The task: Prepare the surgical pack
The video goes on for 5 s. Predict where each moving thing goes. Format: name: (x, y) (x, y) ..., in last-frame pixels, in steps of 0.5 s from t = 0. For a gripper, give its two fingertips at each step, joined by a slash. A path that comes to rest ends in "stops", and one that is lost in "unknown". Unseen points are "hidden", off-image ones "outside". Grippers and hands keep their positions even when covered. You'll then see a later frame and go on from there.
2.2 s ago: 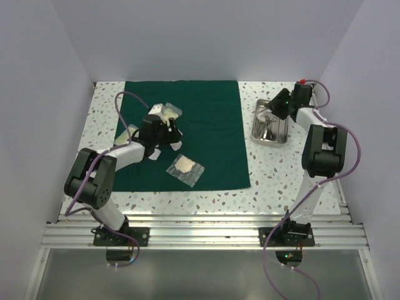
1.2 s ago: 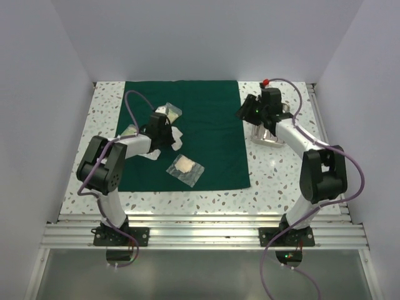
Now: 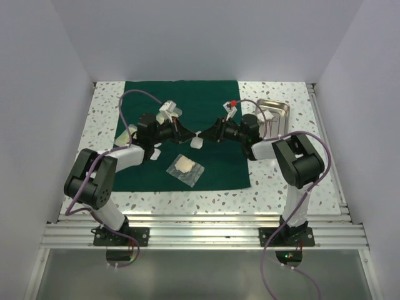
white gauze pad: (197, 141) (206, 133) (237, 119) (265, 114) (265, 115) (266, 116) (266, 116) (266, 116) (266, 116) (266, 116) hidden
white gauze pad: hidden hidden hidden (176, 133) (176, 133) (176, 133) (178, 134) (185, 135) (191, 134) (194, 132) (237, 123)
robot's left gripper: (195, 134)/(195, 134) (188, 133)/(197, 134) (166, 132)/(183, 130) (159, 135)/(176, 131) (164, 129)/(177, 126) (166, 131)/(175, 128) (173, 131)/(173, 131) (183, 130)/(183, 130) (189, 131)/(189, 131) (187, 128)/(192, 127) (157, 114)/(174, 108)
robot's right gripper: (198, 135)/(202, 134) (200, 133)/(200, 133) (246, 102)/(246, 102) (266, 107)/(268, 109) (261, 105)/(270, 111) (214, 118)/(225, 120) (210, 122)/(220, 123) (198, 130)/(209, 130) (191, 130)/(198, 128) (194, 131)/(194, 131) (240, 116)/(240, 116)

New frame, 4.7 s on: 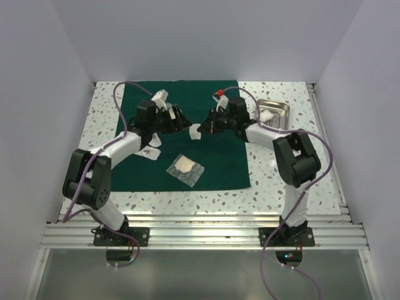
white gauze pad: (195, 131) (261, 119) (265, 119) hidden hidden hidden (266, 118) stops
pale green packet: (168, 116) (168, 116) (168, 116) (171, 115) (178, 119) (187, 123) (198, 126) (227, 113) (258, 111) (266, 122) (266, 125)
robot's left gripper: (178, 126)/(190, 123) (152, 115)/(169, 108) (148, 117)/(161, 112) (158, 116)/(162, 114) (175, 123)/(175, 123) (187, 129)/(187, 129) (188, 131)/(188, 130) (155, 115)/(168, 111) (130, 140)/(145, 131) (119, 138)/(134, 126) (112, 144)/(125, 131)
robot's right gripper: (198, 129)/(198, 129) (256, 116)/(256, 116) (267, 110)/(275, 116) (249, 110)/(258, 115) (215, 115)/(228, 119) (200, 121)/(213, 125) (197, 127)/(201, 129) (209, 123)/(210, 124) (266, 106)/(267, 107) (273, 115)/(276, 121) (274, 105)/(282, 118)

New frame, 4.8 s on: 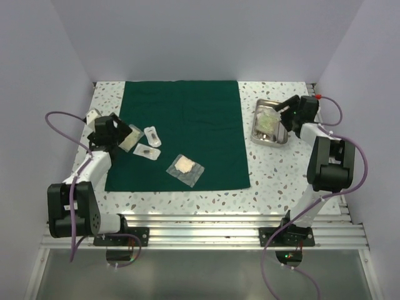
pale green packet: (129, 137) (131, 135) (134, 132) (159, 123) (177, 121) (188, 119) (218, 114) (263, 110) (268, 111) stops
robot's left gripper: (111, 141)/(126, 128) (118, 149)/(129, 137) (129, 138)/(129, 138) (153, 126)/(153, 126) (173, 125)/(173, 125) (176, 127)/(180, 125) (153, 123)/(166, 117) (148, 128)/(162, 122) (142, 132)/(156, 126) (142, 136)/(156, 130) (143, 143)/(156, 137)
robot's right gripper: (274, 107)/(281, 120) (265, 97)/(275, 108) (236, 110)/(247, 117) (194, 120)/(206, 123) (181, 123)/(190, 124) (186, 123)/(187, 123) (224, 110)/(225, 111) (269, 109)/(269, 110) (273, 112)/(284, 123) (227, 118)/(239, 119) (198, 156)/(210, 151)

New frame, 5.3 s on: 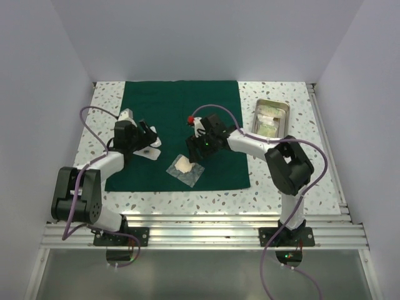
clear bag with beige contents: (185, 170) (185, 170) (181, 170) (181, 170) (181, 170) (181, 170) (188, 158) (215, 128) (249, 118) (266, 115) (267, 116)
robot's right gripper: (190, 161)/(201, 155) (189, 167)/(196, 162) (195, 160)/(195, 160) (190, 154)/(202, 148) (182, 172)/(196, 159) (182, 172)/(192, 163) (186, 169)/(187, 168) (213, 136)/(214, 136) (267, 113)/(267, 113) (266, 119)/(277, 122) (265, 106)/(275, 108)

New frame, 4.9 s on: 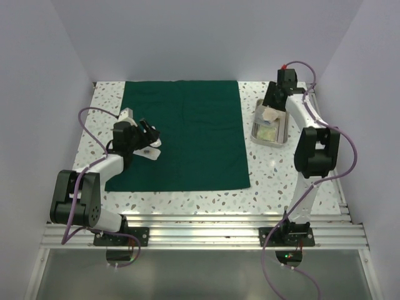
small white blister pack: (152, 136) (152, 136) (152, 136) (152, 136) (154, 137) (159, 138) (173, 132) (177, 134) (179, 134) (238, 123) (264, 120)
robot's left gripper: (147, 138)/(159, 133) (147, 138)/(159, 133) (143, 130)/(156, 123) (141, 131)/(155, 125) (146, 131)/(151, 129) (158, 130)/(158, 130) (173, 122)/(173, 122) (177, 124)/(177, 124) (171, 122)/(179, 119) (141, 132)/(157, 124) (132, 141)/(148, 131)
robot's right gripper: (265, 105)/(275, 108) (259, 119)/(271, 121) (261, 103)/(278, 105) (231, 120)/(246, 120) (221, 126)/(235, 125) (205, 128)/(216, 127) (179, 136)/(188, 134) (175, 136)/(180, 135) (179, 138)/(180, 138) (243, 113)/(245, 113) (265, 125)/(266, 126)

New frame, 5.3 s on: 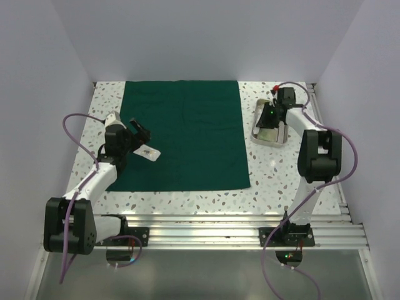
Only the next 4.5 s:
robot's left gripper: (132, 142)/(148, 132) (130, 142)/(146, 132) (129, 145)/(145, 134) (126, 146)/(142, 135) (125, 149)/(141, 137) (129, 157)/(142, 147) (139, 152)/(142, 150) (144, 149)/(144, 149) stops
robot's right gripper: (257, 126)/(259, 126) (256, 127)/(266, 129) (261, 117)/(265, 118) (259, 122)/(260, 122) (257, 114)/(263, 115) (217, 110)/(224, 110) (174, 142)/(182, 141) (158, 148)/(166, 148) (155, 151)/(162, 151) (157, 154)/(157, 154)

